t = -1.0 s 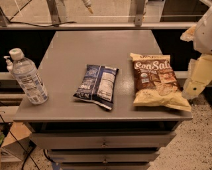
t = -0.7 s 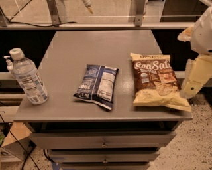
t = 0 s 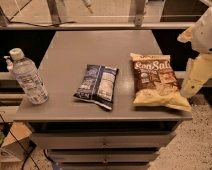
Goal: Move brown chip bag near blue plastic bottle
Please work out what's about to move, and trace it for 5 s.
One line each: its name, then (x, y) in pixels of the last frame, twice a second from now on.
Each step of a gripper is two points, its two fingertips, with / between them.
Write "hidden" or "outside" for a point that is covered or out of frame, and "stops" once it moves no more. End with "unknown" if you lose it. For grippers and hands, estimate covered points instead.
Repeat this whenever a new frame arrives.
brown chip bag: (157, 82) (157, 82) (157, 82) (157, 82) (158, 81) (157, 80) (158, 75) (158, 66) (158, 51) (137, 45) (116, 39)
robot gripper: (183, 94)/(178, 40) (172, 100)/(169, 49) (161, 106)/(159, 58) (152, 109)/(152, 66) (147, 108)/(151, 72) (150, 100)/(151, 74) (149, 84)/(149, 71) (147, 66)/(148, 61) (146, 49)/(147, 44) (127, 44)/(129, 38) (108, 38)/(110, 32)

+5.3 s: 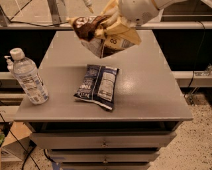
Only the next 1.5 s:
brown chip bag: (103, 36) (81, 42) (66, 50) (67, 64)
robot gripper: (95, 35)/(97, 28) (74, 41)/(76, 35) (61, 49)/(63, 43) (60, 65)/(57, 43)

